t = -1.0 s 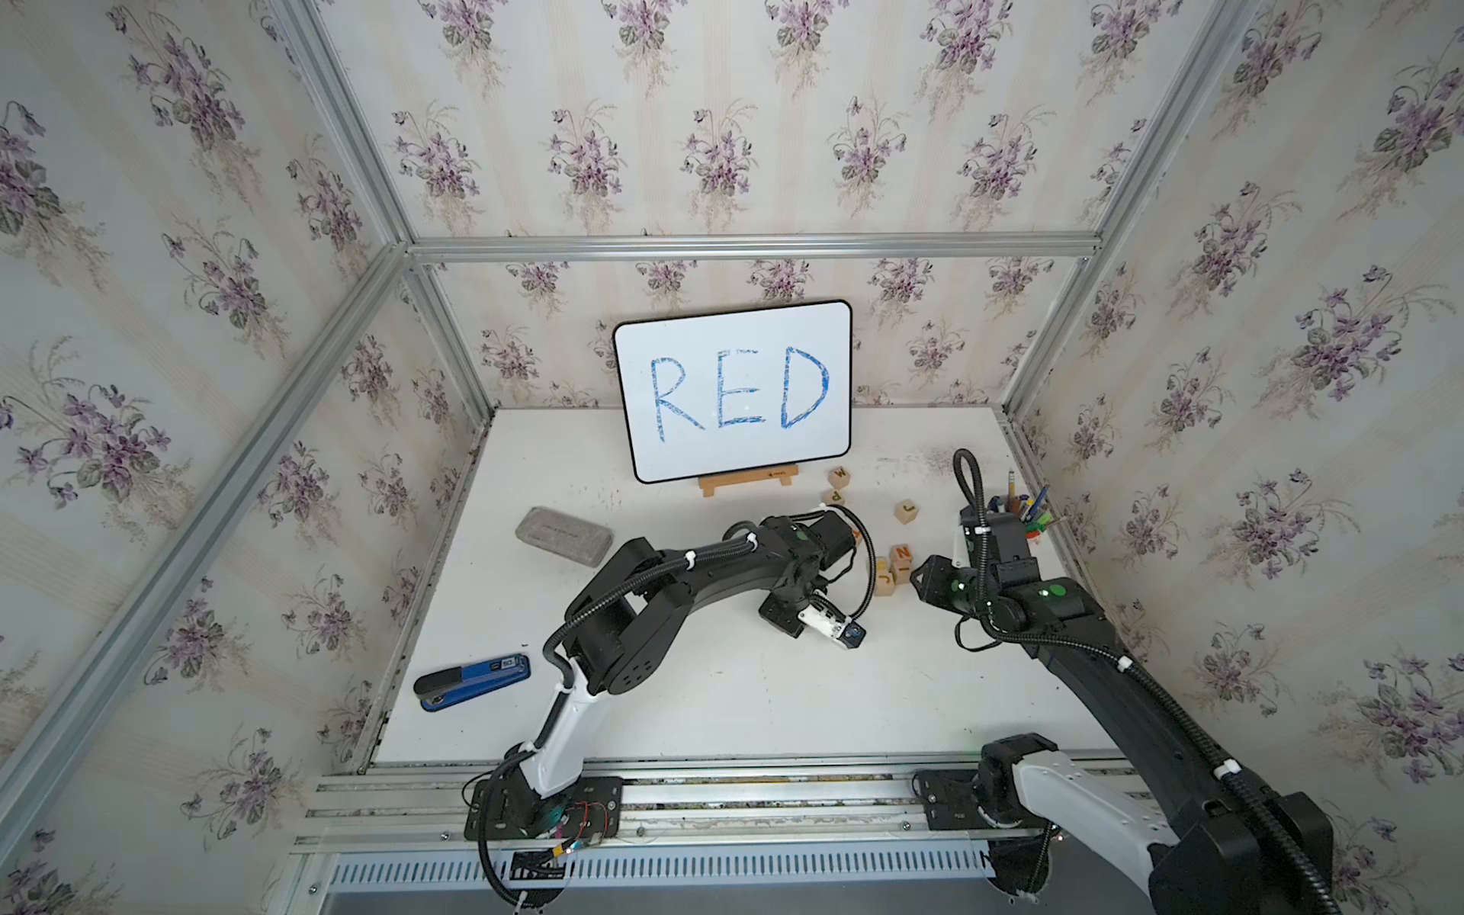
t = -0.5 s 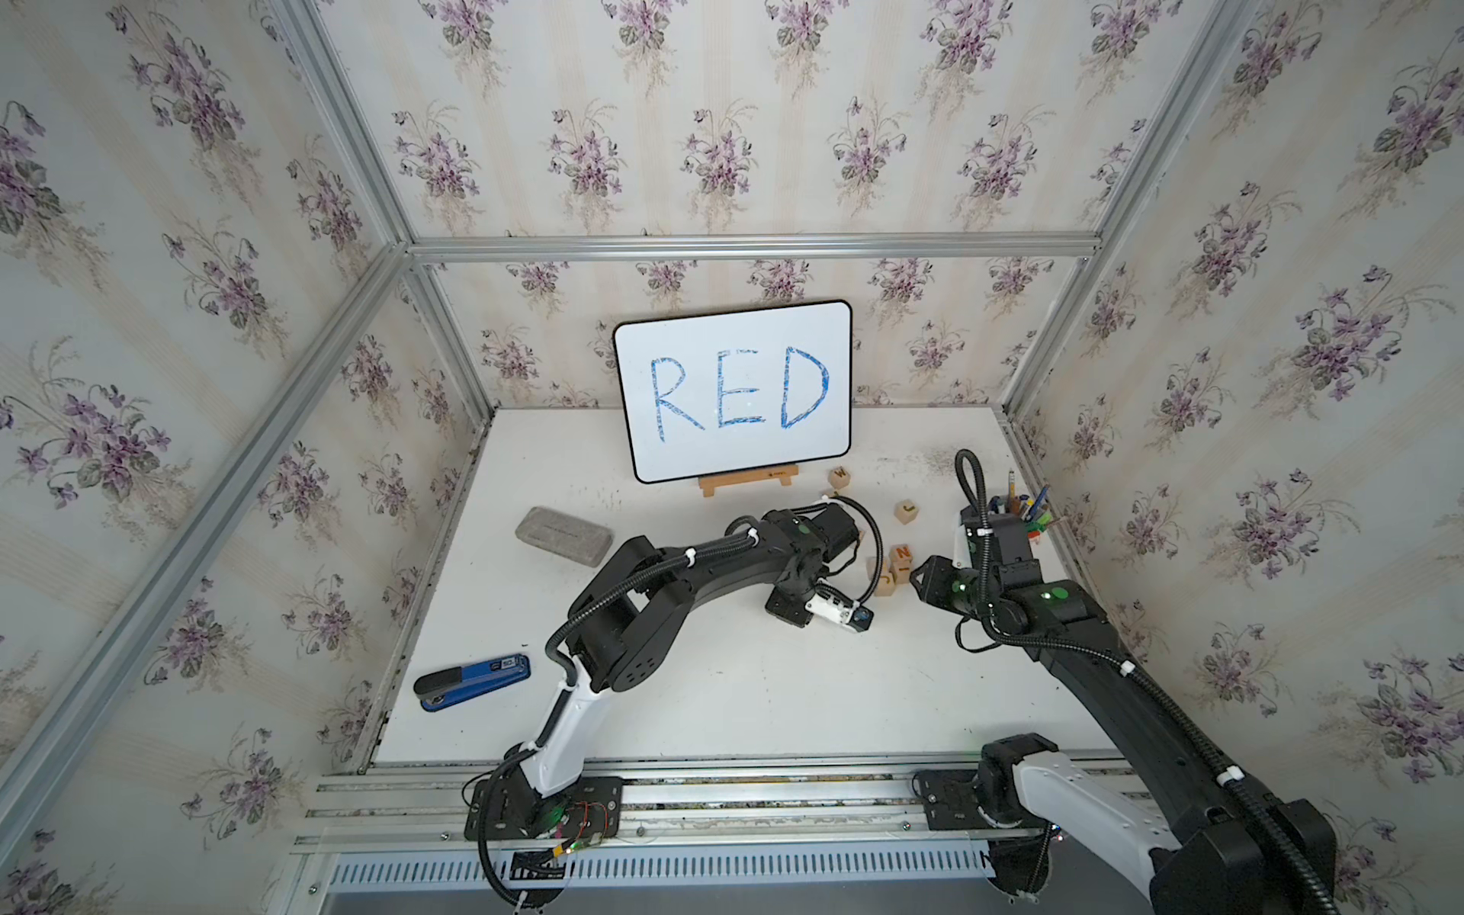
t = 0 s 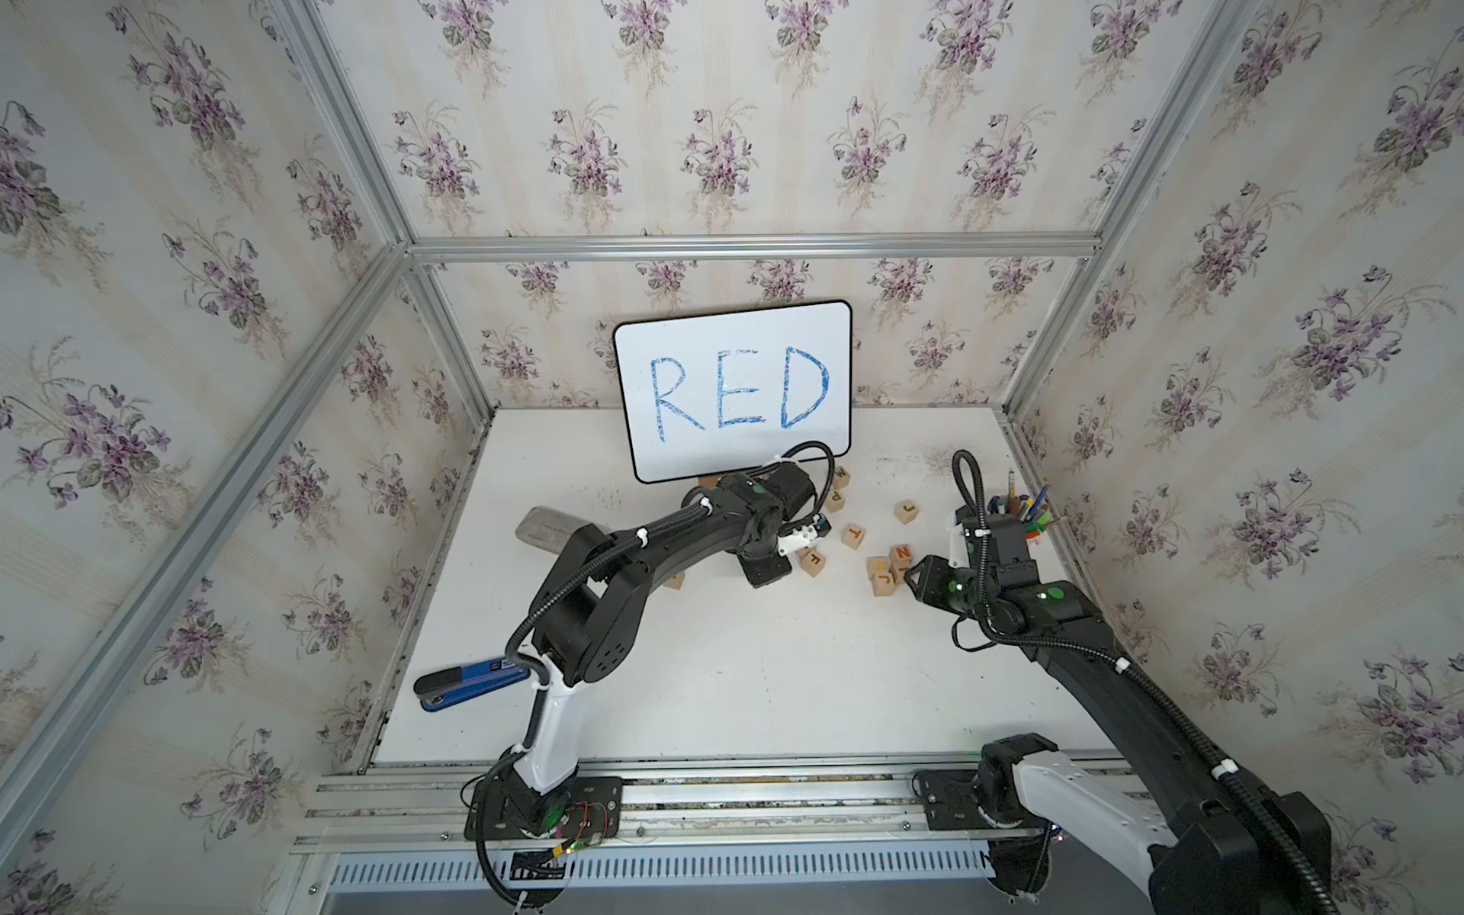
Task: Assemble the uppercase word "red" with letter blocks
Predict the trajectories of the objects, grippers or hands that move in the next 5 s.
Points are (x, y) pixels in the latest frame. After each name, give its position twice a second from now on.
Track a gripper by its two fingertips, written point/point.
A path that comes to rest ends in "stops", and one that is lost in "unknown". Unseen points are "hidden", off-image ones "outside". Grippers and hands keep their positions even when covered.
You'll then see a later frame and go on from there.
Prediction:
robot's left gripper: (760, 562)/(767, 577) (708, 580)/(722, 588) (696, 588)/(725, 599) (714, 552)/(752, 572) (725, 556)/(736, 599) (719, 562)/(719, 603) (713, 567)/(711, 604) (710, 575)/(708, 602) (708, 573)/(706, 594) (703, 562)/(701, 596) (706, 522)/(710, 571)

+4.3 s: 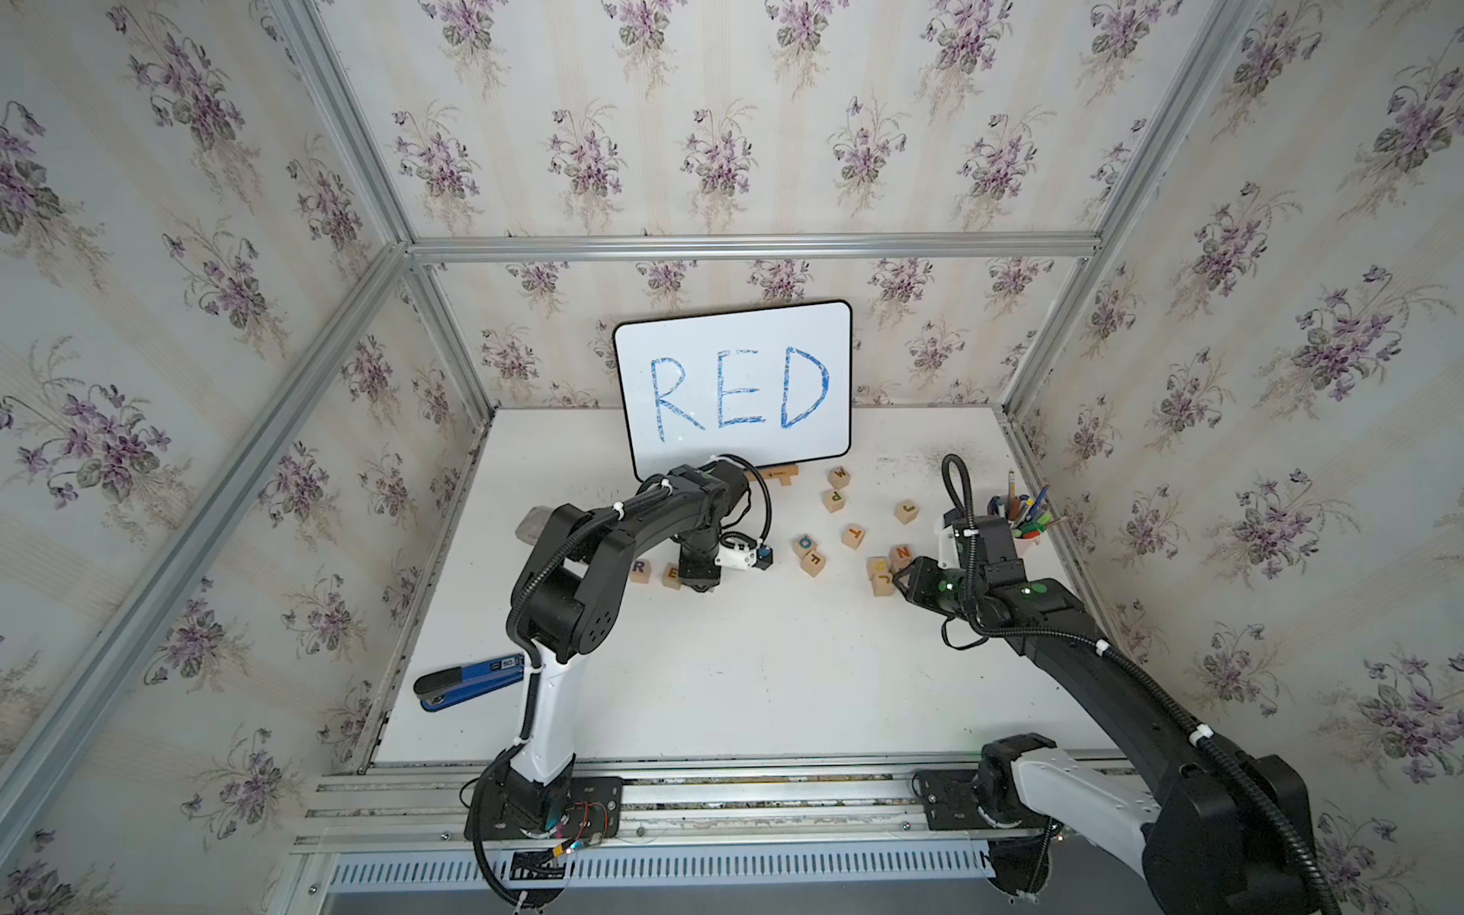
robot's left gripper: (703, 569)/(701, 592) (705, 542)/(704, 584) (690, 498)/(714, 550) (603, 501)/(658, 519) (550, 524)/(611, 524) (561, 543)/(618, 544) (571, 538)/(626, 542) stops
robot's right gripper: (897, 579)/(913, 585) (893, 573)/(917, 582) (870, 536)/(917, 552) (868, 521)/(915, 518) (848, 511)/(892, 503) (871, 519)/(918, 509) (915, 532)/(967, 530) (919, 533)/(971, 532) (912, 526)/(964, 522) stops

